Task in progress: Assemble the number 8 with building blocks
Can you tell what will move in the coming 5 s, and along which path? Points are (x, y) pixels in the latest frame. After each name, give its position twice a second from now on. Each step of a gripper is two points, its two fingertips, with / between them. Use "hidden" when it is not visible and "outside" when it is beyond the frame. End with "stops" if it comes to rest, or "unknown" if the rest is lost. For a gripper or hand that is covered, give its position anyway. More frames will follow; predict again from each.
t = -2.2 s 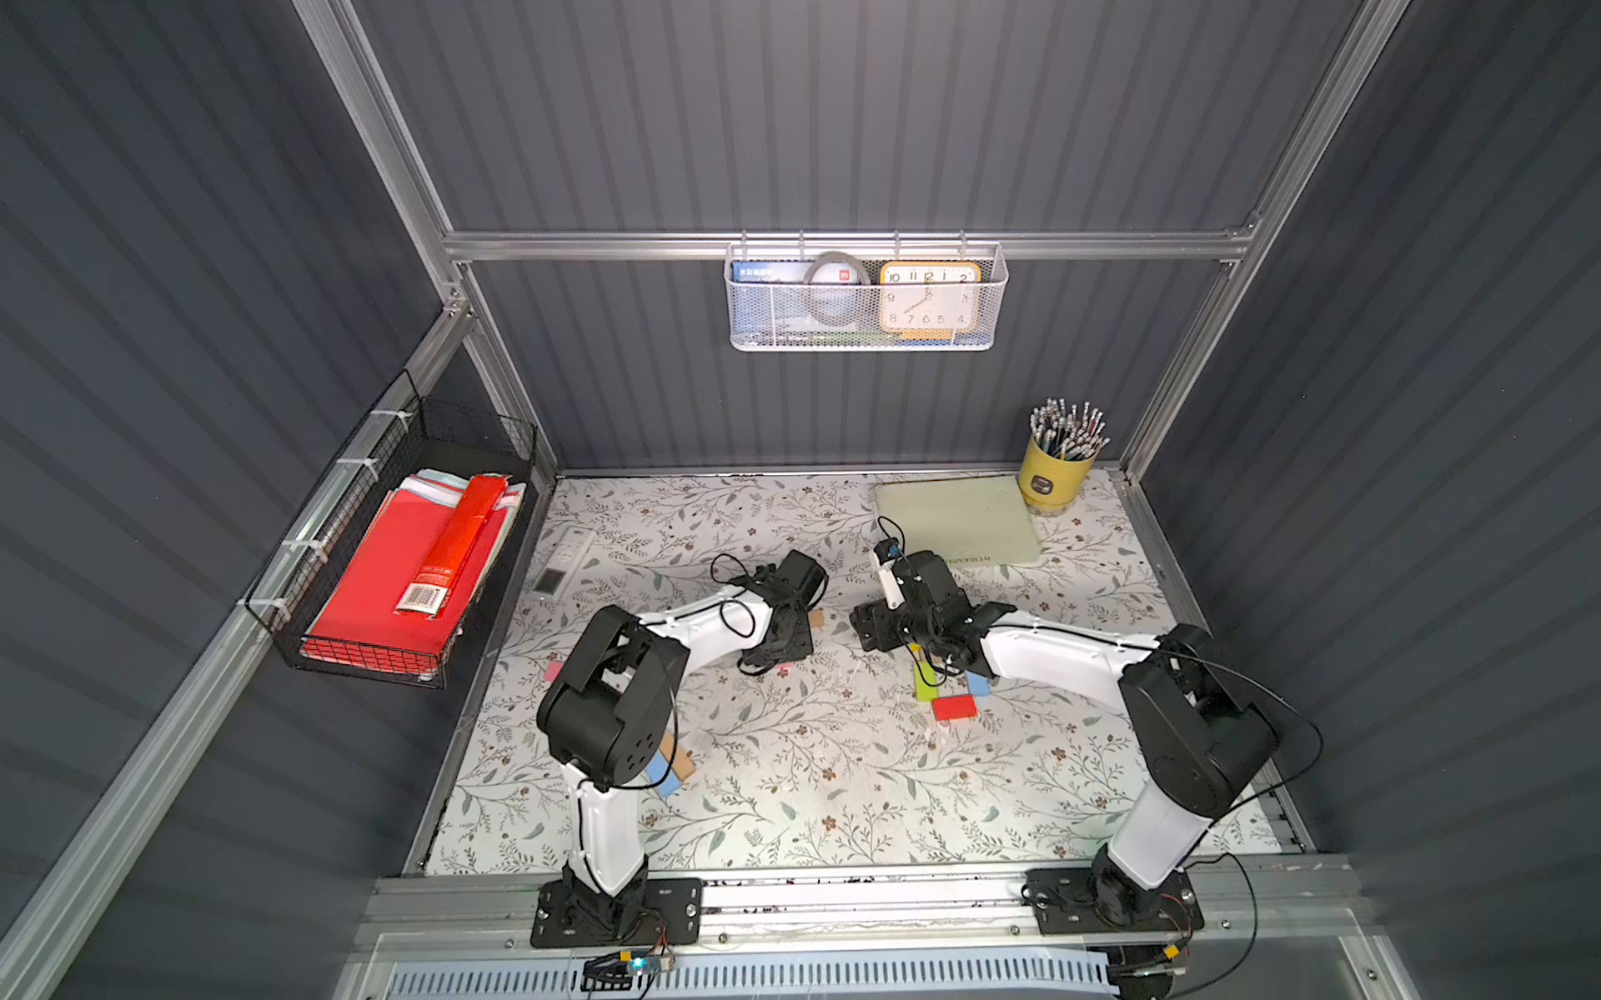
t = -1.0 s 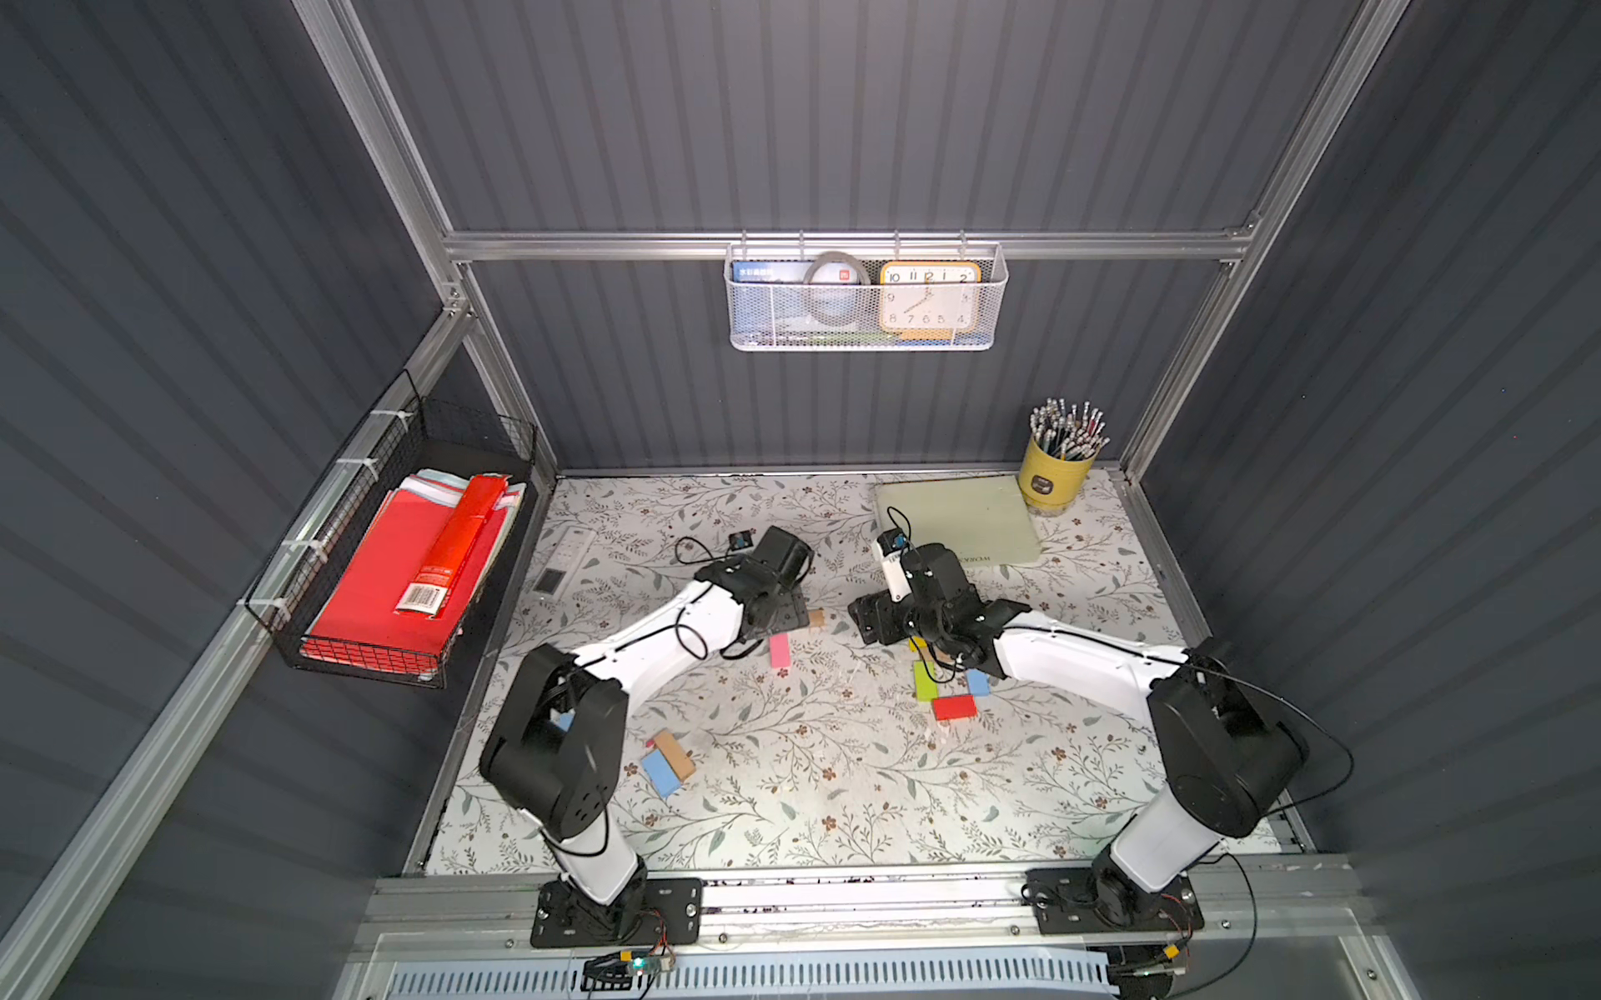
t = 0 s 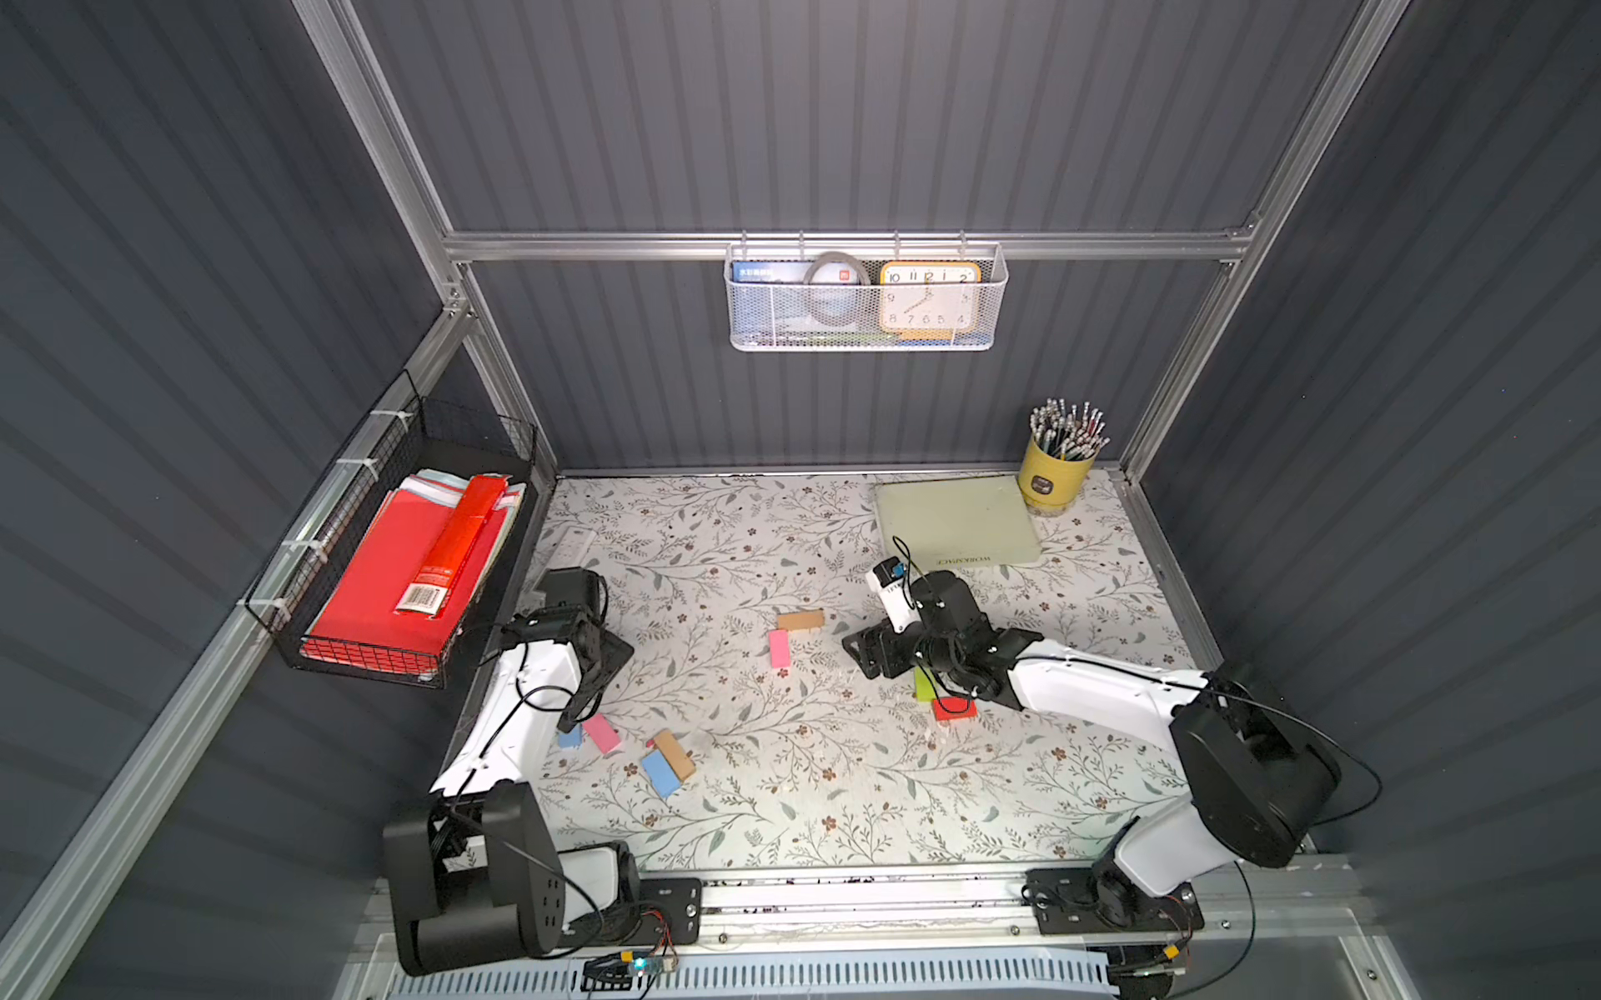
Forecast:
pink block: (600, 732) (600, 732) (600, 732) (600, 732) hidden hidden hidden hidden hidden (836, 655) (836, 655)
robot's left gripper: (568, 709)/(607, 660) (593, 737)/(617, 703) (594, 739)/(616, 707) (593, 743)/(615, 713) (600, 743)/(612, 726) (709, 627)/(724, 617) (828, 637)/(845, 632) (834, 662)/(850, 657) (827, 665)/(851, 659) (760, 595)/(815, 570) (686, 574)/(746, 550)
robot's right gripper: (844, 644)/(882, 624) (846, 649)/(884, 626) (850, 650)/(887, 626) (852, 651)/(890, 628) (854, 651)/(892, 628) (881, 626)/(922, 607) (915, 614)/(961, 602) (921, 617)/(967, 606) (921, 621)/(968, 610) (909, 628)/(954, 619) (829, 647)/(871, 638)

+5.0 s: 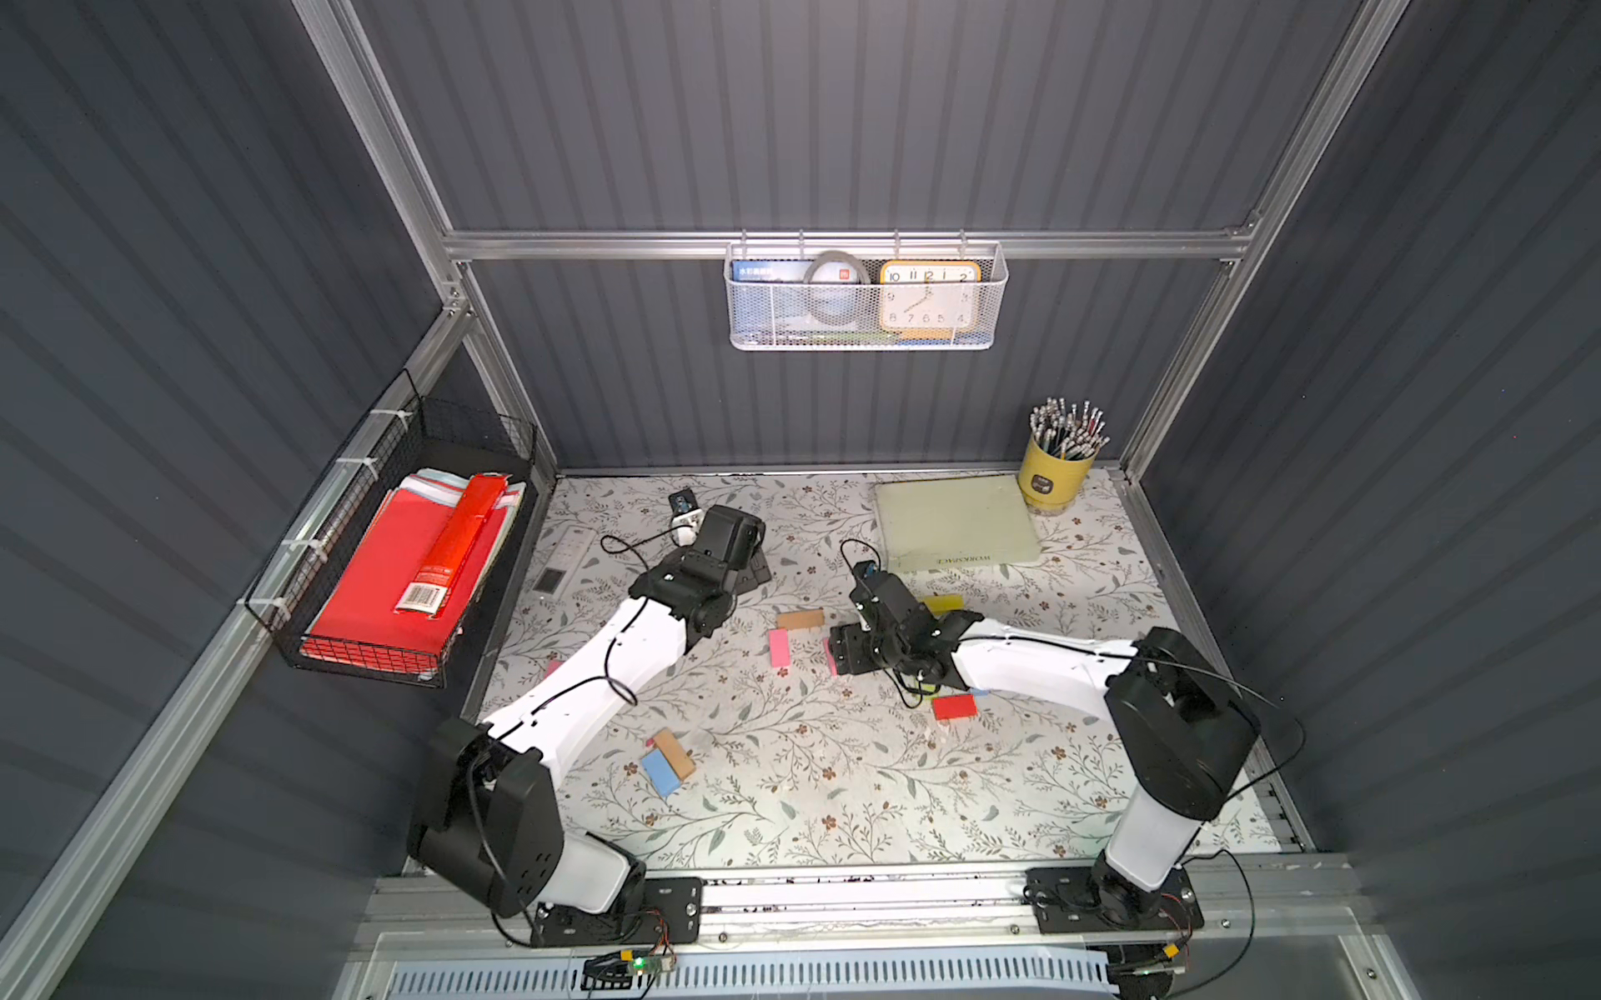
robot's left gripper: (686, 574)/(746, 550) (666, 579)/(729, 559) (661, 579)/(723, 558) (660, 579)/(722, 558) (659, 579)/(722, 558) (658, 582)/(721, 561) (657, 582)/(720, 561) (656, 582)/(718, 561) (648, 590)/(710, 563) (590, 648)/(642, 604) (550, 696)/(588, 643)
robot's right gripper: (829, 647)/(871, 638) (822, 657)/(859, 651) (827, 658)/(849, 655) (815, 650)/(833, 648) (814, 649)/(832, 647) (812, 647)/(831, 645) (812, 647)/(831, 645) (805, 646)/(832, 643) (804, 610)/(844, 607) (844, 620)/(883, 616) (863, 617)/(900, 613)

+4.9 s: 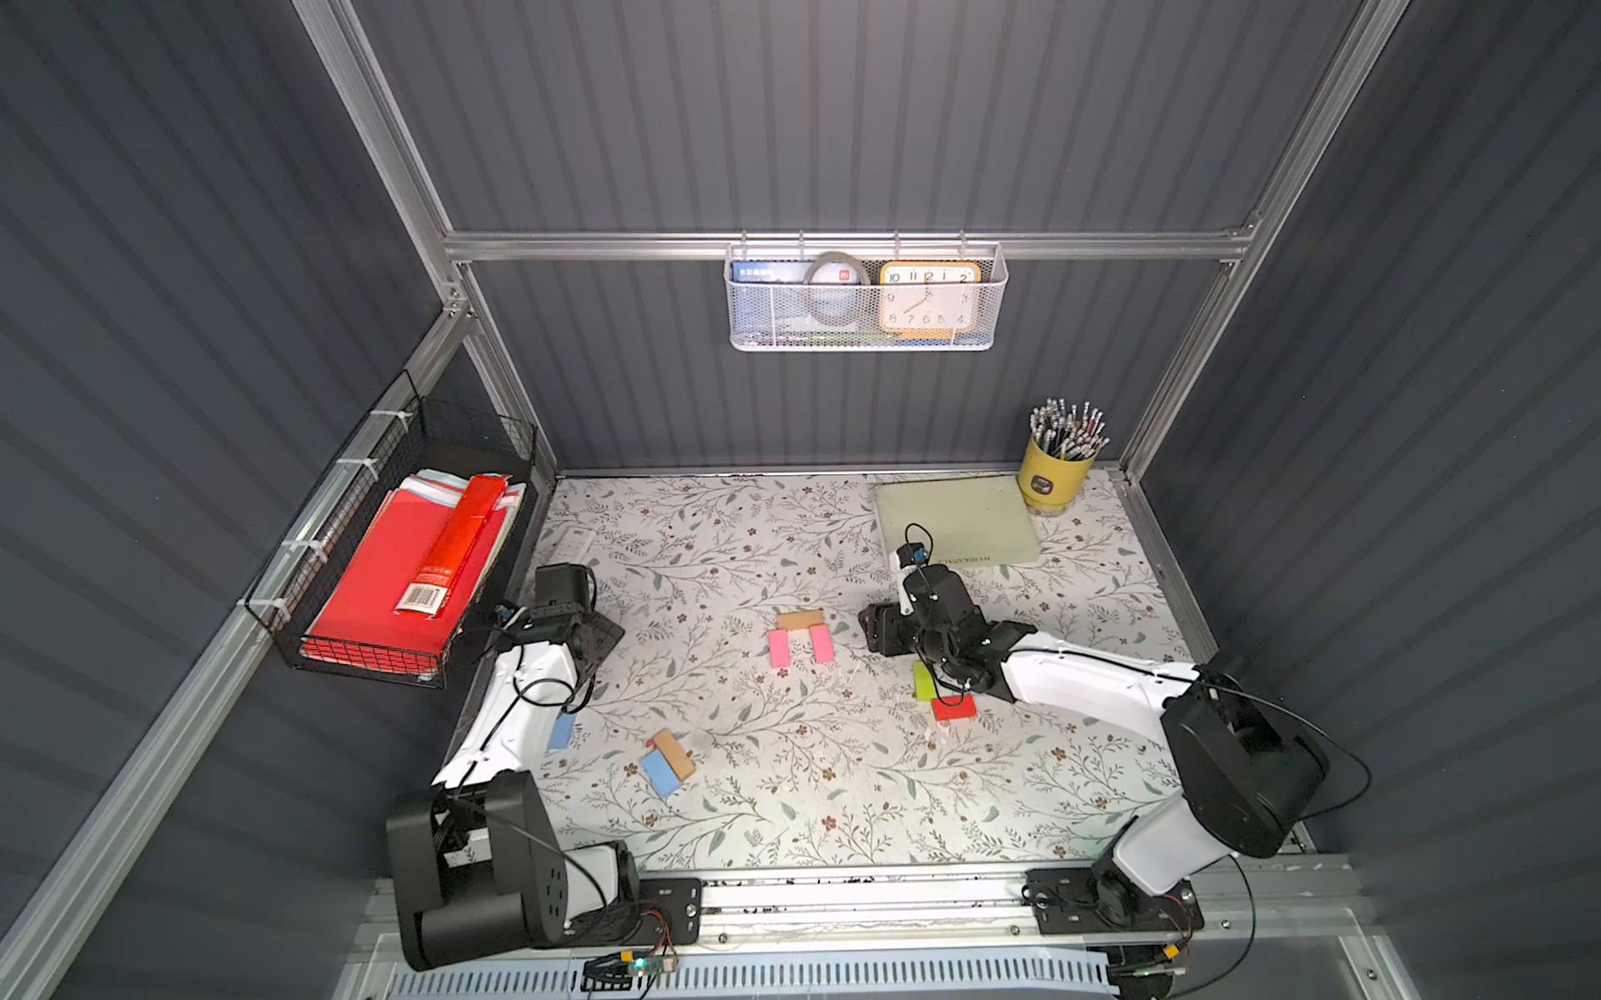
robot's left gripper: (553, 689)/(594, 636) (550, 700)/(580, 655) (552, 683)/(576, 648) (557, 678)/(575, 652) (561, 669)/(571, 656) (661, 572)/(677, 564) (809, 623)/(826, 630) (822, 690)/(835, 701) (817, 683)/(847, 707) (715, 546)/(781, 545) (655, 565)/(720, 552)
robot's right gripper: (860, 616)/(897, 612) (871, 620)/(906, 616) (869, 620)/(903, 616) (870, 620)/(904, 617) (874, 620)/(908, 617) (900, 608)/(936, 605) (926, 607)/(965, 600) (942, 608)/(983, 598) (938, 614)/(980, 603) (882, 683)/(894, 632) (835, 704)/(825, 660)

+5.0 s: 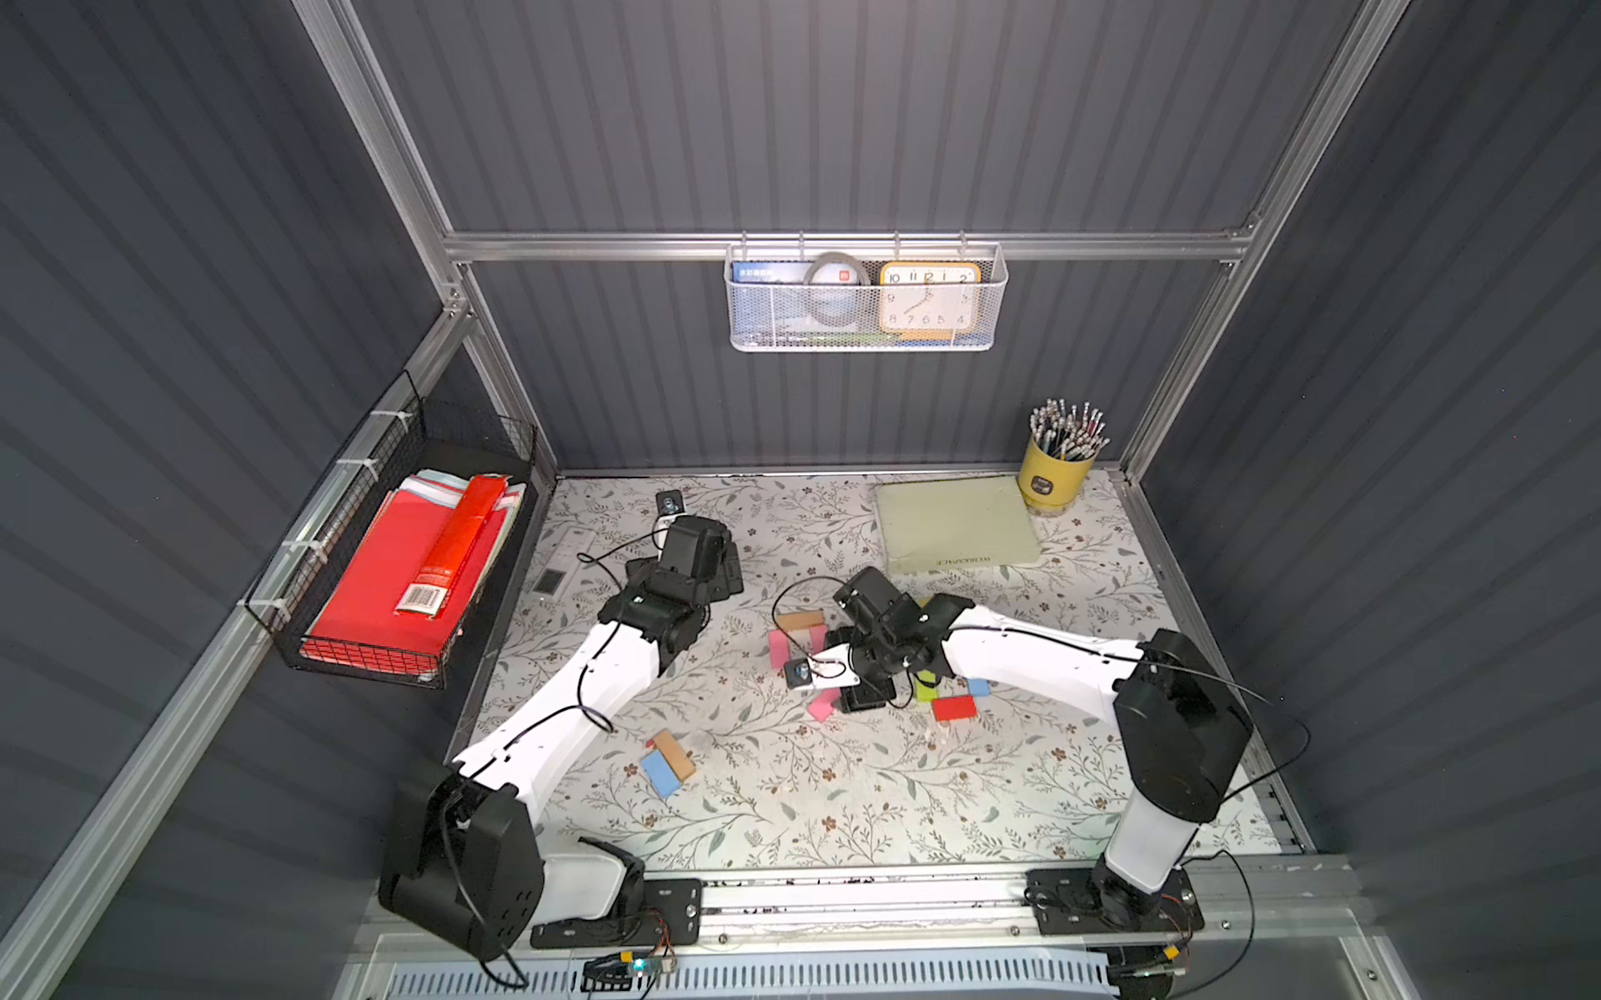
pink block: (828, 700) (828, 700) (824, 702) (819, 699) (811, 693) (805, 685) (803, 679) stops
robot's right gripper: (835, 704)/(825, 660) (836, 728)/(822, 688) (831, 725)/(818, 690) (823, 715)/(815, 695) (805, 703)/(799, 684) (801, 694)/(795, 674) (798, 691)/(792, 669) (798, 690)/(791, 660) stops

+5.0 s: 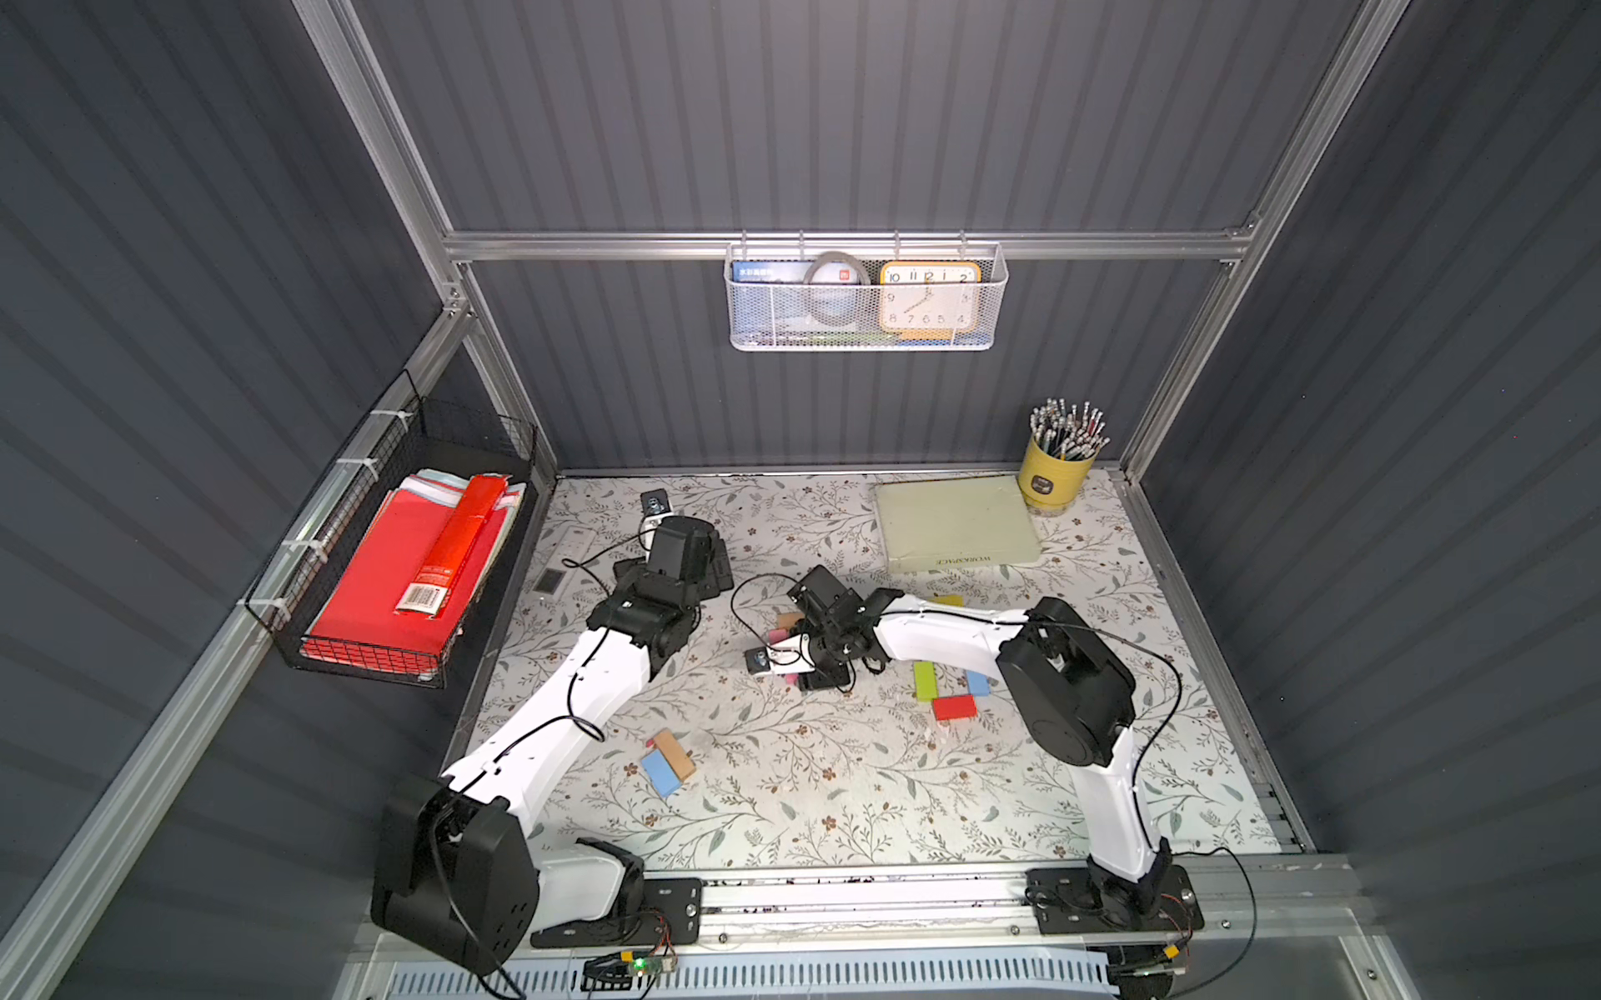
robot's left gripper: (643, 565)/(707, 548) (643, 565)/(707, 548) (638, 575)/(700, 551) (577, 686)/(613, 629) (584, 717)/(589, 658) (561, 701)/(573, 636) (564, 726)/(575, 661) (544, 746)/(560, 681) (549, 745)/(567, 690) (551, 739)/(567, 695) (547, 710)/(561, 672)
robot's right gripper: (798, 685)/(792, 655) (805, 665)/(801, 626) (823, 676)/(830, 625) (812, 659)/(832, 606) (824, 680)/(844, 625) (791, 684)/(807, 629) (753, 700)/(765, 643) (767, 714)/(779, 655) (770, 717)/(781, 658) (771, 720)/(782, 662) (787, 722)/(800, 664)

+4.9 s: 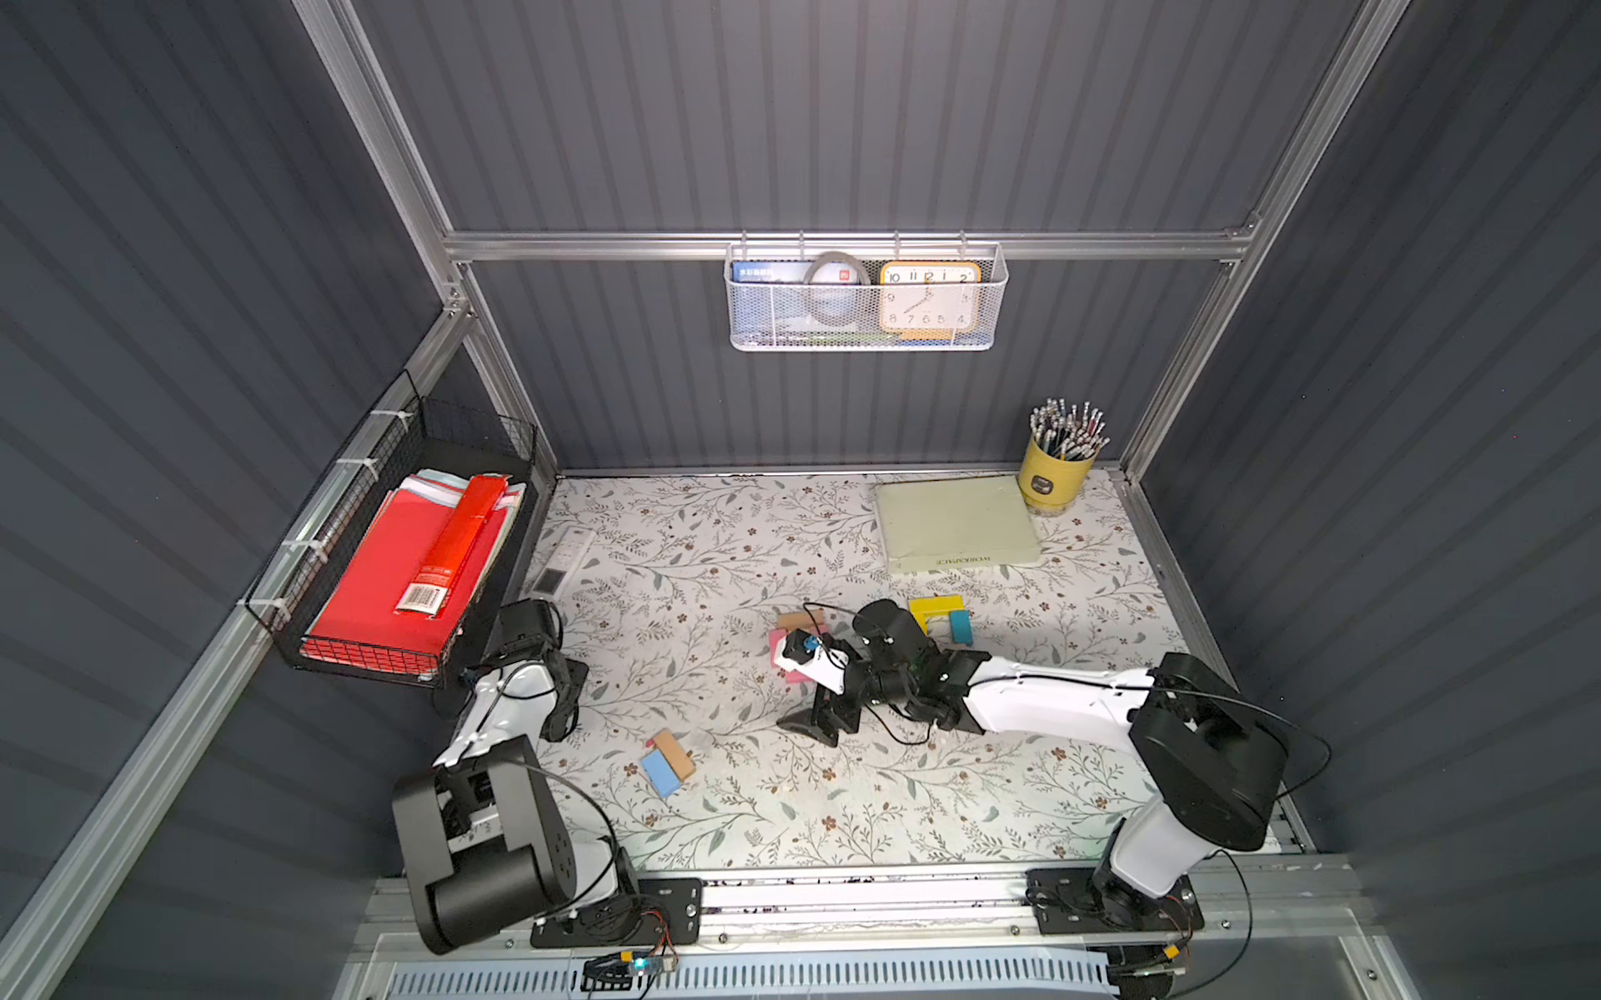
robot's left gripper: (548, 722)/(562, 684) (674, 632)/(700, 604) (822, 634)/(860, 636) (817, 683)/(853, 695) (813, 702)/(860, 722) (745, 595)/(808, 594) (673, 575)/(735, 561) (659, 570)/(722, 554) stops
robot's right gripper: (780, 725)/(792, 667) (826, 670)/(851, 620) (898, 628)/(938, 591) (946, 625)/(996, 603) (943, 641)/(993, 619) (885, 679)/(927, 646) (821, 721)/(851, 686) (817, 726)/(848, 693) (820, 732)/(844, 706) (803, 722)/(817, 711) (785, 726)/(803, 720)

